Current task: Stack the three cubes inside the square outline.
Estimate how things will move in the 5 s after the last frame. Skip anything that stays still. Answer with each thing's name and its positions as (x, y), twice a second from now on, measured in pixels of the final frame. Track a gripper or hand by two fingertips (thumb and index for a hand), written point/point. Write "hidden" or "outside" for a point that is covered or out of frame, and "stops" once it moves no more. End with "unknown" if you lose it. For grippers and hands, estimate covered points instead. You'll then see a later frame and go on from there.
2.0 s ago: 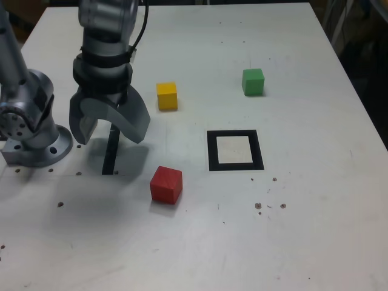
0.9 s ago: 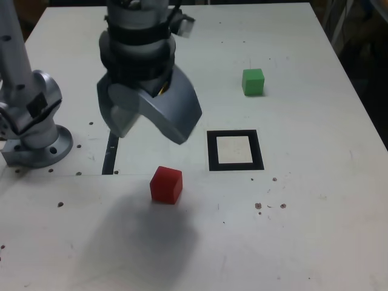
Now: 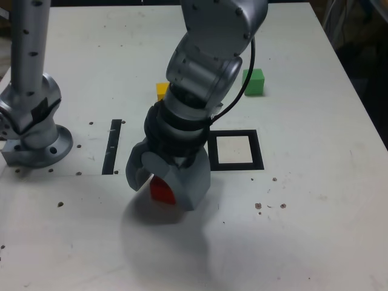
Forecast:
red cube: (166, 185) (168, 185) (167, 183) (177, 164) (210, 133) (225, 126) (230, 135) (233, 143) stops
gripper: (185, 211)/(146, 184) (175, 197)/(156, 185) (165, 190)/(156, 184) (176, 167)/(170, 163) (218, 134)/(210, 132) (221, 133)/(214, 132) (230, 144)/(219, 142) (263, 155)/(216, 144) (247, 122)/(195, 109) (172, 69)/(121, 62) (183, 94)/(142, 88)

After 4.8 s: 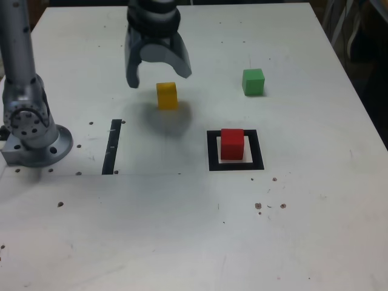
yellow cube: (167, 96) (167, 96) (167, 96) (170, 84) (182, 73) (214, 101) (231, 120) (230, 126) (230, 130) stops
gripper: (182, 85)/(137, 80) (176, 102)/(142, 97) (168, 106)/(153, 104) (163, 98)/(155, 97) (185, 85)/(177, 84) (229, 125)/(220, 123) (226, 130)/(218, 128) (226, 136)/(218, 134) (240, 145)/(217, 138) (264, 148)/(213, 132) (256, 88)/(203, 77)

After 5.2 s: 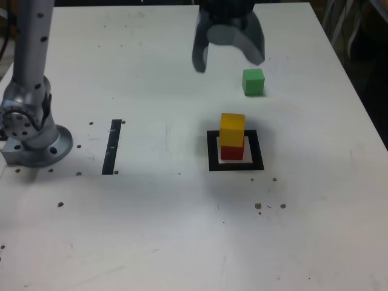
yellow cube: (232, 130) (232, 130) (240, 138) (237, 150) (200, 151) (164, 152) (157, 152) stops
green cube: (253, 82) (253, 82) (253, 82) (252, 81) (249, 81) (247, 80) (238, 67) (235, 68) (242, 94) (250, 120) (263, 134)
human hand: outside outside (280, 96)/(289, 113) (256, 130)/(263, 153) outside outside outside outside outside outside outside
gripper: (257, 69)/(206, 61) (268, 81)/(226, 72) (271, 90)/(234, 84) (257, 92)/(235, 88) (248, 90)/(237, 88) (247, 88)/(239, 87) (244, 62)/(235, 60) (232, 85)/(221, 83) (237, 122)/(226, 121) (243, 131)/(233, 129) (275, 146)/(264, 144)

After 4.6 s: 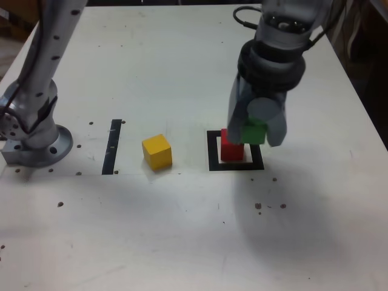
yellow cube: (157, 152) (157, 152) (157, 152) (157, 152) (157, 152) (157, 152) (157, 152) (158, 152) (161, 153) (164, 144) (179, 121)
green cube: (253, 127) (266, 137) (278, 147) (283, 151) stops
gripper: (252, 138)/(242, 136) (281, 151)/(268, 149) (317, 164)/(268, 154) (305, 138)/(248, 124) (207, 106)/(154, 100) (171, 125)/(121, 126) (174, 146)/(126, 146) (184, 156)/(140, 159) (164, 163)/(147, 165) (157, 157)/(148, 157) (184, 119)/(178, 119)

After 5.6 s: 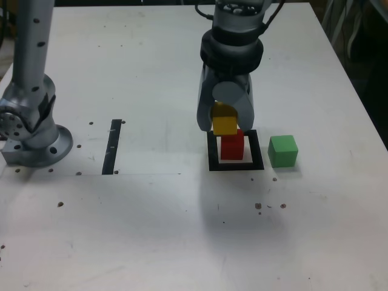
yellow cube: (224, 118) (231, 123) (232, 127) stops
gripper: (220, 124)/(214, 124) (226, 130)/(220, 130) (242, 137)/(221, 134) (243, 140)/(219, 135) (257, 139)/(218, 132) (266, 141)/(218, 132) (262, 114)/(209, 105) (322, 117)/(260, 105) (324, 140)/(266, 125) (319, 148)/(265, 133) (313, 158)/(265, 145)

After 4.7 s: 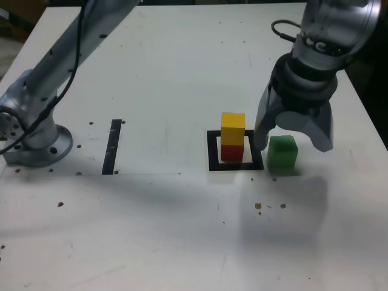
green cube: (283, 151) (283, 151) (286, 154) (289, 148) (274, 121) (238, 85) (228, 104) (232, 109) stops
gripper: (317, 155)/(265, 140) (306, 161)/(267, 150) (289, 163)/(269, 158) (287, 165)/(278, 163) (282, 116)/(272, 113) (238, 95)/(227, 93) (227, 114)/(217, 112) (230, 117)/(220, 115) (231, 119)/(221, 117) (237, 120)/(223, 118) (261, 125)/(220, 118)

